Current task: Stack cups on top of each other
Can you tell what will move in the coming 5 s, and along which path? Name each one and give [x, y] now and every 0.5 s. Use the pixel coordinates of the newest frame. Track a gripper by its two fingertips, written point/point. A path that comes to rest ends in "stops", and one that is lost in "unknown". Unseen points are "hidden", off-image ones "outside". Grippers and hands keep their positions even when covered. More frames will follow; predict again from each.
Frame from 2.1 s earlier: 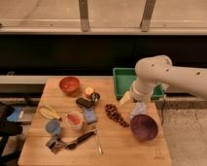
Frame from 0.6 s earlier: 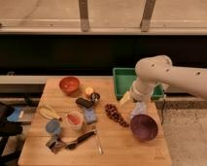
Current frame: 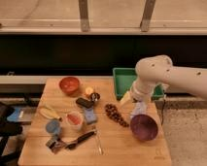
robot's right gripper: [124, 105]/[148, 104] [111, 99]/[134, 95] [93, 95]/[114, 89] [89, 96]/[107, 90] [89, 96]/[107, 90] [86, 98]/[104, 92] [92, 97]/[110, 93] [96, 95]/[114, 92] [95, 95]/[113, 92] [96, 96]/[113, 96] [101, 97]/[109, 97]

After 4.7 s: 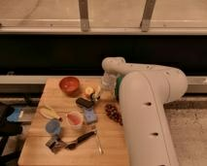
small metal cup: [95, 99] [98, 98] [96, 97] [94, 93] [88, 90] [75, 90] [61, 98] [55, 103] [55, 104] [51, 108] [48, 113]
robot's right gripper: [98, 97]/[112, 97] [103, 97]/[106, 97] [103, 97]/[104, 97] [101, 92]/[102, 92] [95, 88]/[97, 88] [84, 87]/[85, 86] [67, 94]/[68, 93] [62, 99]/[63, 99] [62, 100]/[63, 99] [56, 104]/[57, 103] [55, 108]/[56, 107]

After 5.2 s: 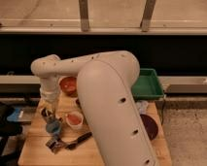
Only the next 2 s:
small metal cup: [48, 115] [49, 120] [50, 122] [50, 123] [53, 125]
robot's right gripper: [55, 110]/[56, 110] [55, 116]/[56, 115] [56, 119]/[59, 116] [51, 124]/[63, 113] [50, 124]/[62, 113]

